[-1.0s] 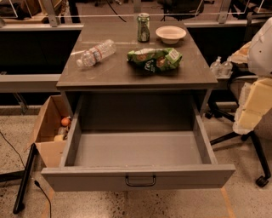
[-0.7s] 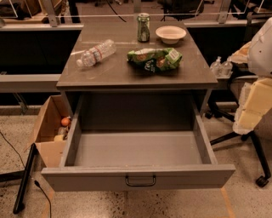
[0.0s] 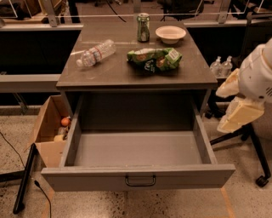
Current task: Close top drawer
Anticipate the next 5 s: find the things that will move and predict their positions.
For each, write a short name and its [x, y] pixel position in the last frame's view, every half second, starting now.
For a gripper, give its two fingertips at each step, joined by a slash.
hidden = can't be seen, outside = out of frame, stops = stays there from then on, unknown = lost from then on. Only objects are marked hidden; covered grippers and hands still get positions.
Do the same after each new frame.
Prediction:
grey top drawer: [138, 141] [138, 141] [138, 141] [138, 141] [138, 141] [138, 141] [138, 141] [138, 139] [138, 132] [138, 124] [137, 116]
white gripper with yellow fingers: [217, 94]/[219, 129] [211, 117]/[213, 141] [205, 141]/[206, 153] [201, 160]/[201, 165] [199, 172]/[200, 177] [193, 176]/[193, 180] [190, 176]/[190, 181] [186, 172]/[186, 177] [181, 161]/[181, 165] [171, 150]/[171, 154] [166, 140]/[165, 144]

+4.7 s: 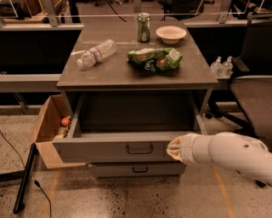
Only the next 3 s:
grey top drawer: [138, 121] [137, 113] [137, 107] [137, 103] [137, 101] [137, 99] [137, 98]
white gripper with yellow fingers: [168, 147]/[167, 151] [164, 137]/[164, 141] [163, 128]/[163, 132] [165, 122]/[164, 126] [166, 119]/[165, 123] [166, 117]/[165, 121] [167, 115]/[166, 119]

